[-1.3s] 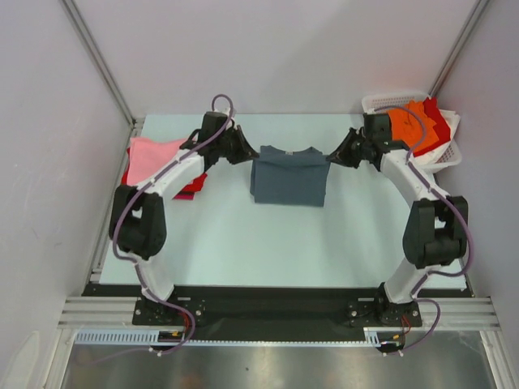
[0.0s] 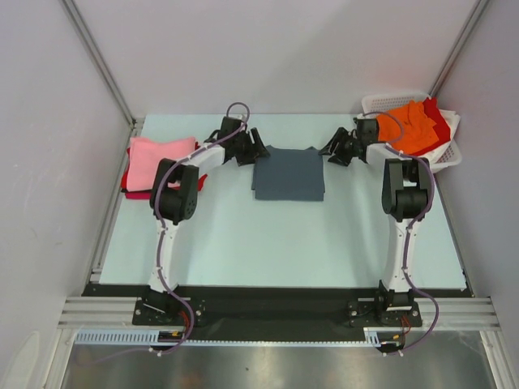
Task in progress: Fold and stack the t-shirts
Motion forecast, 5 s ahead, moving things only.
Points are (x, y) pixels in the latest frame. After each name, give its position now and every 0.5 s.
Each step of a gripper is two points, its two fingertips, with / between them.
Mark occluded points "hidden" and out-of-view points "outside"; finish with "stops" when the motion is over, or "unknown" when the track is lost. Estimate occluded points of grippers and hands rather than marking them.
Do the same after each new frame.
gray-blue t-shirt: (289, 174) (289, 174) (286, 177) (255, 163) (189, 157) (162, 163) (159, 161) (161, 161) (165, 164) stops
robot's left gripper: (255, 161)/(269, 155) (260, 153)/(268, 149) (262, 152)/(262, 152) (231, 136)/(231, 136) (150, 127)/(150, 127) (122, 138)/(122, 138) (120, 134)/(120, 134) (125, 129)/(125, 129) (121, 133)/(130, 113) (123, 135)/(135, 115) (187, 156)/(202, 144)
robot's right gripper: (320, 154)/(329, 160) (314, 151)/(318, 154) (314, 155)/(314, 155) (281, 143)/(281, 143) (216, 130)/(216, 130) (191, 139)/(191, 139) (183, 134)/(183, 134) (186, 133)/(186, 133) (197, 125)/(209, 132) (219, 127)/(231, 131) (269, 154)/(281, 160)

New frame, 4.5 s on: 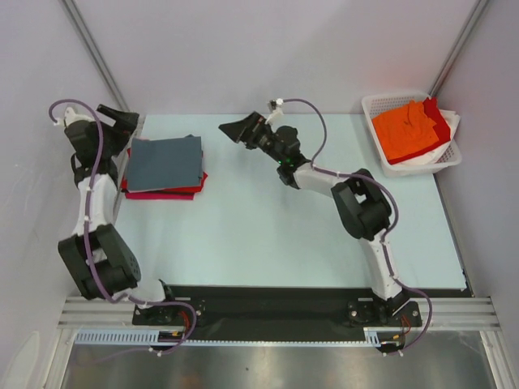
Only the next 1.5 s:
robot's left gripper: (126, 134)/(137, 115) (190, 159)/(206, 146) (201, 198)/(220, 192) (196, 222)/(217, 219)
robot's right gripper: (222, 127)/(233, 131) (271, 156)/(284, 161) (322, 188)/(344, 192) (347, 214)/(369, 221)

